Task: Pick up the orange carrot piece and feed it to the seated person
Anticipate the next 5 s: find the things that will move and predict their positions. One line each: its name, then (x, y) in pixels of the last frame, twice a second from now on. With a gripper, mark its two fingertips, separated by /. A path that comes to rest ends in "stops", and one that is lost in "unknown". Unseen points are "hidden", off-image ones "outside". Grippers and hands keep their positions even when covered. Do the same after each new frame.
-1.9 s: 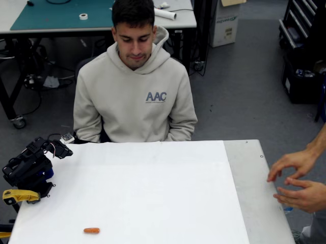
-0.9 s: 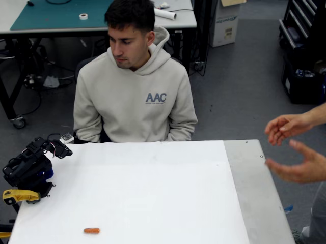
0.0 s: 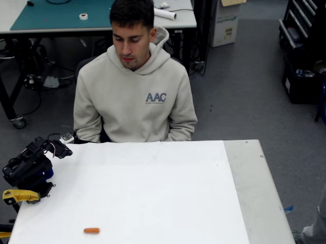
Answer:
gripper: (73, 153)/(73, 153) (73, 153)/(73, 153) (73, 153)/(73, 154) (73, 153)/(73, 154) (76, 146)/(76, 146) (90, 148)/(90, 148) (103, 162)/(103, 162) (106, 184)/(106, 184) (98, 205)/(98, 205) (92, 222)/(92, 222) (91, 226)/(91, 226)

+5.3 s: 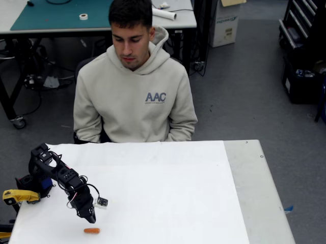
orange carrot piece: (92, 231) (92, 231) (92, 231) (92, 231) (92, 231) (92, 232) (92, 233) (94, 232) (107, 218) (127, 184) (137, 142)
gripper: (95, 223)/(95, 223) (93, 222)/(92, 231) (91, 224)/(89, 231) (88, 227)/(87, 234) (85, 229)/(84, 236) (88, 234)/(87, 240) (89, 234)/(88, 236) (88, 234)/(88, 236) (101, 222)/(101, 224) (127, 189)/(128, 190) (144, 144)/(144, 144)

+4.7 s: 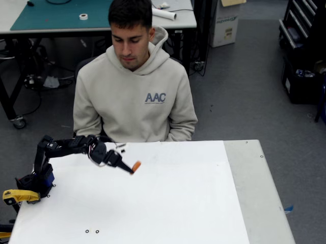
orange carrot piece: (135, 168) (138, 126) (135, 100) (130, 88) (128, 80) (125, 76) (125, 75) (125, 74) stops
gripper: (136, 166)/(136, 166) (144, 127)/(144, 127) (137, 101)/(138, 100) (131, 91)/(131, 89) (133, 81)/(132, 80) (129, 77)/(129, 76) (130, 77)/(129, 76) (129, 76)/(128, 75) (129, 76)/(128, 74) (130, 77)/(128, 73) (134, 81)/(134, 81)

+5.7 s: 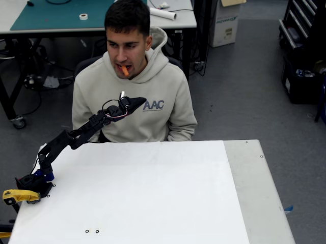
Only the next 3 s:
gripper: (147, 97)/(147, 97) (139, 108)/(139, 108) (118, 127)/(118, 127) (93, 128)/(93, 128) (83, 132)/(83, 132) (76, 151)/(76, 151) (72, 154)/(72, 154)

